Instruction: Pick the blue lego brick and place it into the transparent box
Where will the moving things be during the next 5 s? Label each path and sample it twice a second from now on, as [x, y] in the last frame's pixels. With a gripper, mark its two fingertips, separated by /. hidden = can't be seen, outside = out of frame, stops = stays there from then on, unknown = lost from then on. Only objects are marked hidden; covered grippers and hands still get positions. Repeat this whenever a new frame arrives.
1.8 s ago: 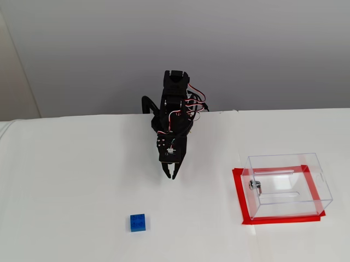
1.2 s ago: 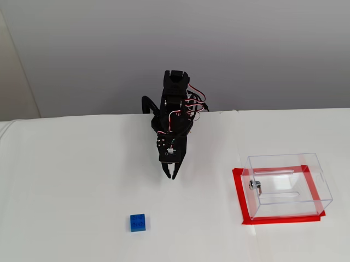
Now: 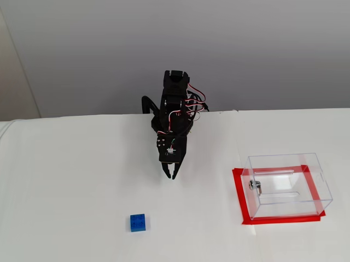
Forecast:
gripper: [172, 178]/[172, 178] [172, 178]/[172, 178] [172, 178]/[172, 178] [172, 178]/[172, 178] [172, 178]/[172, 178] [172, 178]/[172, 178] [172, 178]/[172, 178] [172, 178]/[172, 178] [172, 176]/[172, 176] [172, 173]/[172, 173] [151, 169]/[151, 169]

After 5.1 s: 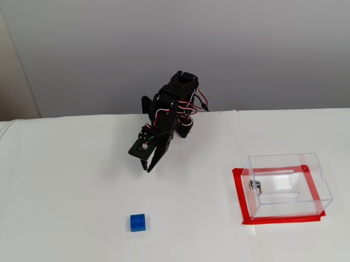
gripper: [147, 168]/[146, 168] [145, 167]/[145, 167] [144, 170]/[143, 170] [134, 179]/[134, 179] [124, 195]/[124, 195] [136, 203]/[131, 204] [139, 210]/[123, 209] [137, 221]/[119, 221] [145, 223]/[127, 224] [147, 223]/[129, 225] [148, 223]/[131, 225]

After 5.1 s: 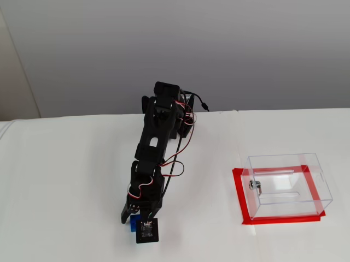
blue lego brick: [138, 223] [141, 223] [142, 218] [143, 213] [147, 204] [166, 180] [210, 167] [256, 155] [285, 157] [283, 165] [273, 172]
gripper: [148, 223]/[131, 225] [148, 223]/[138, 224] [148, 223]/[139, 224] [148, 223]/[138, 224] [156, 210]/[145, 210] [171, 185]/[160, 184] [208, 178]/[198, 180] [259, 160]/[253, 165] [284, 159]/[281, 165] [295, 169]/[292, 176] [295, 169]/[289, 180]

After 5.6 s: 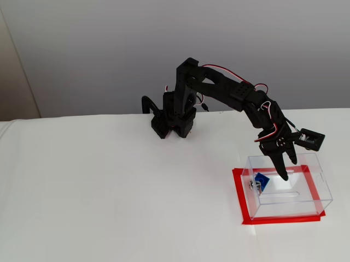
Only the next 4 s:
gripper: [295, 169]/[289, 180] [292, 171]/[291, 174] [275, 175]/[275, 175] [212, 177]/[212, 177] [182, 171]/[182, 171] [181, 172]/[181, 172] [179, 179]/[179, 179] [175, 178]/[174, 178] [175, 178]/[174, 178]

